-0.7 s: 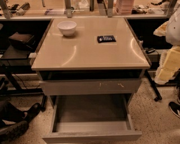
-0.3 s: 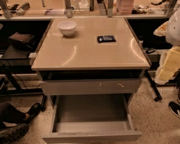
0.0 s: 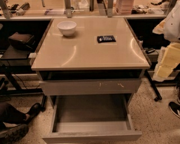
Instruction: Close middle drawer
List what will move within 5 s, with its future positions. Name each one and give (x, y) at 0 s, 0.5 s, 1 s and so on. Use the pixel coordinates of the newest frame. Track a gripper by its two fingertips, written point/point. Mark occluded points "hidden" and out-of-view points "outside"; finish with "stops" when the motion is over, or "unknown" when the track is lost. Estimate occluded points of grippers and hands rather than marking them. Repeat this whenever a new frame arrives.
gray wooden drawer: (91, 116) (91, 116) (91, 116) (91, 116) (91, 116) (91, 116) (91, 116) (91, 116) (91, 116) (91, 114) (91, 109)
robot gripper: (153, 31)/(156, 79) (159, 43)/(161, 102) (161, 71)/(163, 121) (161, 108)/(163, 138) outside outside outside outside outside (123, 136)/(126, 143) (119, 131)/(123, 143)

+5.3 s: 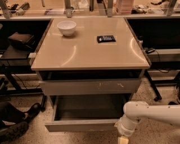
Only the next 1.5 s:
gray wooden drawer: (91, 105) (91, 101) (90, 97) (90, 94)
robot gripper: (115, 125)/(120, 143) (113, 120)/(118, 143) (112, 116)/(118, 141) (113, 112)/(118, 137)

